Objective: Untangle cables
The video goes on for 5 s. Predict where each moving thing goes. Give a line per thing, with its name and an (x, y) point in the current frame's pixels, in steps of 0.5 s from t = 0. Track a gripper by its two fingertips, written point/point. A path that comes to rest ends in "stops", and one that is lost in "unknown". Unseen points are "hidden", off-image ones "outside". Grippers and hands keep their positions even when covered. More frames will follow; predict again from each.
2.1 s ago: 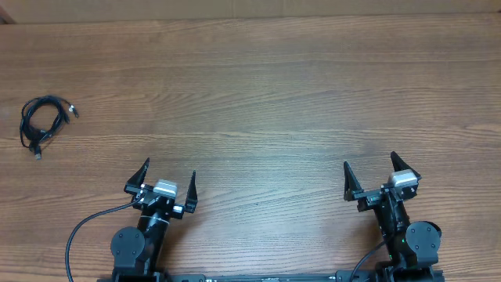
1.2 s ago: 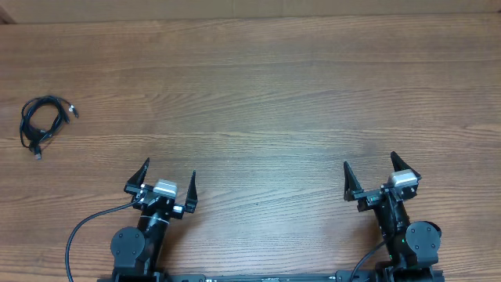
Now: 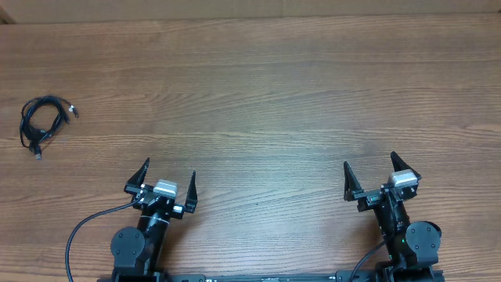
tangled black cable bundle: (45, 122) (45, 122) (45, 122) (45, 122) (45, 122) (45, 122) (45, 122) (45, 122) (45, 122) (47, 122) (81, 123)
robot's left gripper: (151, 160)/(193, 171) (149, 158)/(192, 169) (148, 157)/(191, 167) (145, 144)/(189, 154) (145, 102)/(189, 109) (145, 76)/(184, 80) (71, 102)/(106, 91) (49, 122)/(78, 111) (52, 107)/(74, 105) (64, 110)/(71, 110) (108, 122)/(109, 122)
robot's right gripper: (347, 163)/(389, 153) (347, 163)/(389, 153) (337, 170)/(376, 154) (337, 175)/(375, 157) (340, 151)/(380, 138) (329, 131)/(364, 128) (325, 133)/(359, 132) (326, 139)/(358, 138) (329, 140)/(356, 140) (330, 138)/(355, 137) (330, 136)/(355, 136)

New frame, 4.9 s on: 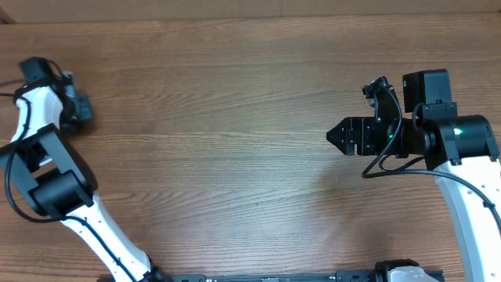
tangled black cable bundle: (55, 122) (152, 124) (253, 100) (275, 120) (309, 147) (316, 153) (316, 153) (316, 148) (305, 129) (304, 109) (309, 103)
robot's left gripper: (86, 119)/(86, 119) (177, 116)/(177, 116) (260, 102)/(260, 102) (280, 92)/(280, 92) (274, 86)/(275, 85) (265, 94)/(274, 92) (229, 91)/(239, 88) (232, 95)/(237, 94) (263, 89)/(268, 89) (272, 95)/(284, 97) (285, 91)/(300, 92)
robot's right gripper: (330, 136)/(355, 136) (329, 132)/(355, 132) (327, 125)/(348, 129) (306, 121)/(322, 125) (311, 115)/(328, 124) (316, 126)/(335, 136) (295, 135)/(310, 142) (304, 148)/(304, 148) (286, 96)/(286, 96) (303, 80)/(303, 80) (300, 77)/(300, 77)

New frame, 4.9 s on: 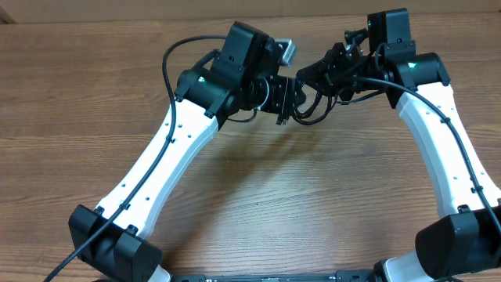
tangled black cable bundle: (308, 103) (312, 103) (304, 113) (271, 103) (265, 102) (267, 106) (267, 110) (259, 113) (251, 116) (246, 118) (251, 114)
robot's left gripper: (288, 95)/(303, 97) (292, 94)/(300, 94) (298, 101)/(299, 101) (252, 91)/(252, 91) (259, 100)/(259, 100) (263, 101)/(263, 101) (272, 96)/(272, 96) (267, 98)/(267, 98) (240, 112)/(240, 112) (249, 110)/(249, 110) (256, 90)/(256, 90)
robot's right gripper: (300, 77)/(300, 77) (300, 77)/(300, 77) (304, 84)/(305, 86) (296, 95)/(313, 103) (267, 93)/(279, 100) (273, 85)/(284, 94) (276, 101)/(282, 107) (279, 102)/(279, 102) (356, 105)/(356, 105) (353, 105)/(372, 117) (284, 115)/(297, 111)

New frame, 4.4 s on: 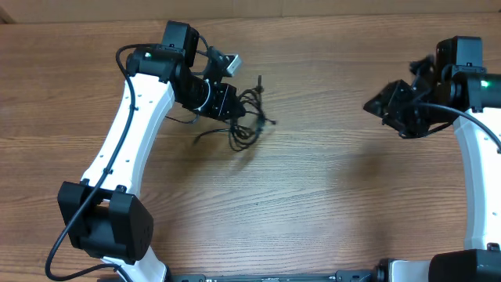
tangled black cable bundle: (245, 119) (250, 115) (255, 110) (260, 106) (263, 104) (267, 103) (275, 104) (281, 106) (279, 105) (273, 106) (253, 118)
robot's left gripper: (244, 112)/(244, 112) (256, 92)/(256, 92) (259, 81)/(260, 81) (267, 87)/(267, 87) (261, 85)/(262, 85) (259, 91)/(259, 91) (259, 105)/(259, 105) (278, 100)/(278, 100) (275, 92)/(275, 92) (268, 91)/(268, 91) (252, 89)/(252, 88)
robot's right gripper: (365, 108)/(381, 118) (299, 111)/(313, 110) (260, 114)/(275, 117) (252, 103)/(267, 112) (257, 108)/(259, 110) (290, 109)/(290, 109) (318, 92)/(318, 92) (287, 109)/(287, 109) (271, 98)/(273, 99) (273, 101)/(294, 114) (291, 116)/(315, 125)

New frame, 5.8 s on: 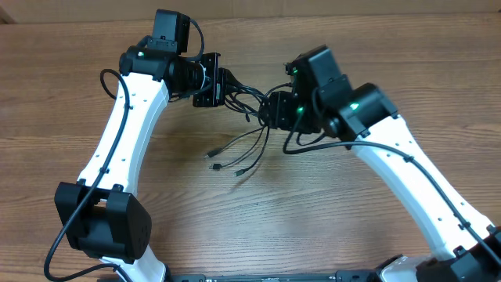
tangled black cable bundle: (247, 117) (246, 119) (242, 120) (241, 118) (250, 121) (254, 120) (258, 114) (252, 114) (245, 132) (239, 146) (234, 147)
robot's left gripper: (241, 88)/(241, 88) (240, 92)/(240, 92) (237, 93)/(237, 93) (234, 93)/(234, 93) (250, 95)/(250, 95) (252, 97)/(252, 96) (252, 96)/(252, 96) (238, 98)/(238, 98) (243, 95)/(244, 95) (242, 119)/(242, 119) (231, 120)/(231, 119)
robot's right gripper: (262, 115)/(280, 118) (254, 115)/(265, 118) (272, 134)/(272, 134) (273, 130)/(290, 132) (255, 120)/(275, 124) (258, 114)/(278, 118) (266, 105)/(278, 109) (287, 100)/(304, 103) (271, 122)/(288, 116) (263, 137)/(275, 128) (261, 142)/(273, 133)

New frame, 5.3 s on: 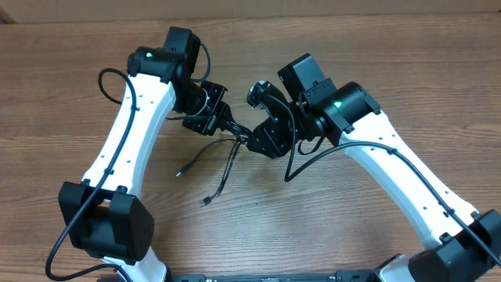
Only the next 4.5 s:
tangled black cable bundle: (231, 147) (231, 146) (233, 142) (240, 133) (239, 135) (244, 130) (252, 118) (260, 107) (258, 101) (252, 95)
robot's left gripper: (233, 124)/(233, 124) (236, 121)/(236, 121) (227, 110)/(227, 110) (217, 108)/(217, 108) (222, 107)/(222, 107) (240, 78)/(240, 78) (258, 74)/(258, 74) (254, 94)/(254, 94) (247, 79)/(247, 79) (238, 74)/(238, 73)
robot's right gripper: (251, 146)/(263, 135) (250, 150)/(255, 145) (259, 153)/(259, 153) (342, 129)/(342, 129) (305, 124)/(326, 125) (271, 134)/(292, 135) (312, 107)/(334, 117) (335, 108)/(351, 115) (278, 130)/(292, 121) (287, 125)/(288, 125)

